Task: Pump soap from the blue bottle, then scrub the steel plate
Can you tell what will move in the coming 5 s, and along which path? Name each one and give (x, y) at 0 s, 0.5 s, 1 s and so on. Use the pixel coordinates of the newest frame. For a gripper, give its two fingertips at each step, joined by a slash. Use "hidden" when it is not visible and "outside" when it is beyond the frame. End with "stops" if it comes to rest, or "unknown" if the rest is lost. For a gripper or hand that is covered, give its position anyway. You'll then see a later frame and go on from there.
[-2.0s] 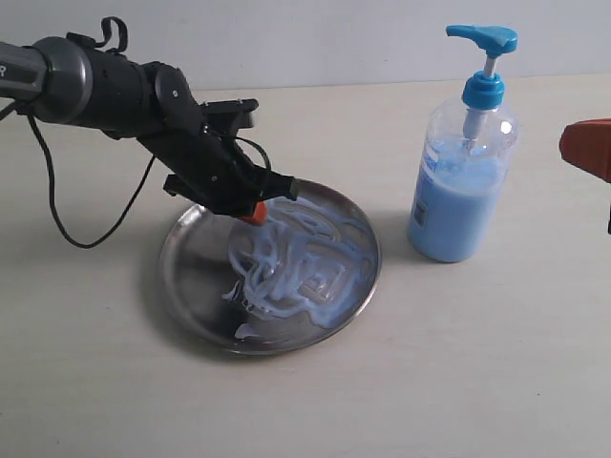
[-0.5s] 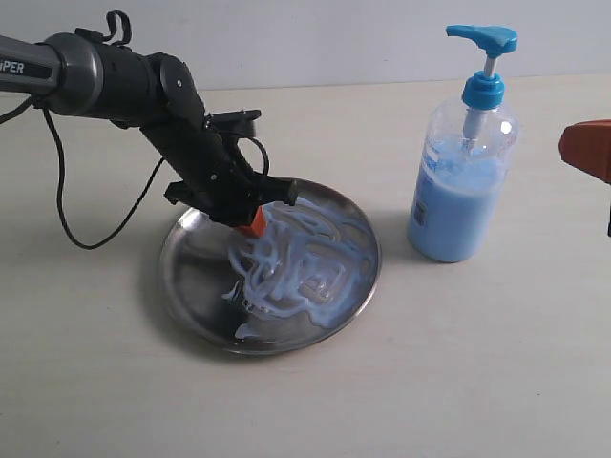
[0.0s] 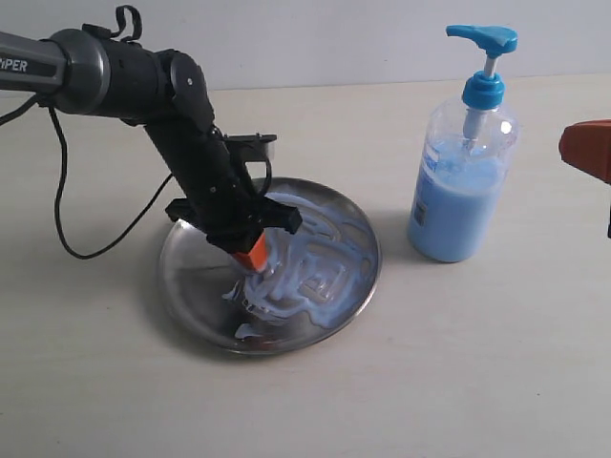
steel plate: (270, 266) (270, 266) (270, 266) (270, 267) (269, 268) (266, 273) stops
robot's left gripper: (263, 269)/(264, 269) (274, 278)/(274, 278) (285, 240)/(286, 240) (291, 225)/(292, 226) (276, 260)/(277, 260) (253, 283)/(254, 283) (256, 278)/(257, 278) (280, 282)/(281, 282) (294, 253)/(294, 253) (275, 263)/(275, 263) (257, 274)/(258, 275)

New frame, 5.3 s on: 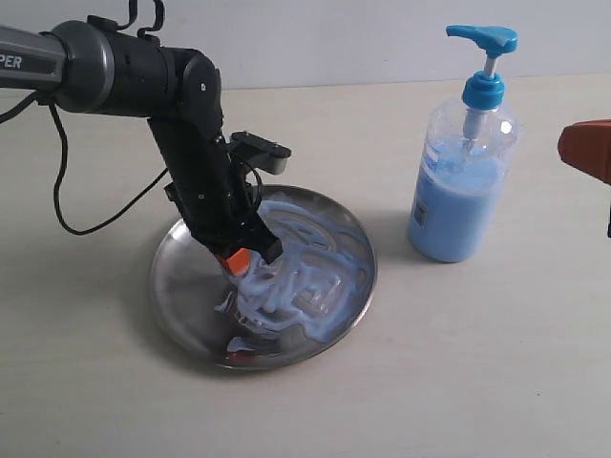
robot's left gripper: (245, 271)/(246, 271) (245, 281)/(245, 281) (252, 284)/(252, 284) (284, 298)/(284, 299) (298, 305)/(299, 305) (272, 144)/(272, 144) (84, 47)/(85, 47) outside outside outside outside
robot's right gripper: (560, 140)/(561, 140) (560, 140)/(560, 139) (560, 140)/(560, 139) (560, 140)/(560, 139) (560, 140)/(560, 139) (559, 155)/(560, 155) (562, 165)/(563, 165) stops

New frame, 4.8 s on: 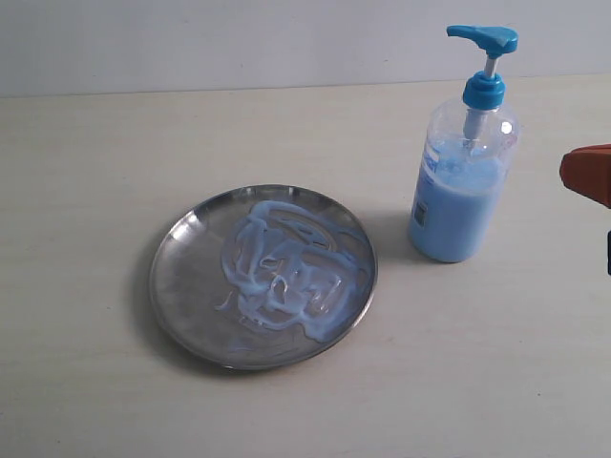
robot's right gripper: (563, 166)/(563, 166) (563, 166)/(563, 166) (563, 166)/(563, 166) (563, 165)/(563, 165) (570, 164)/(570, 163) outside outside outside outside stops

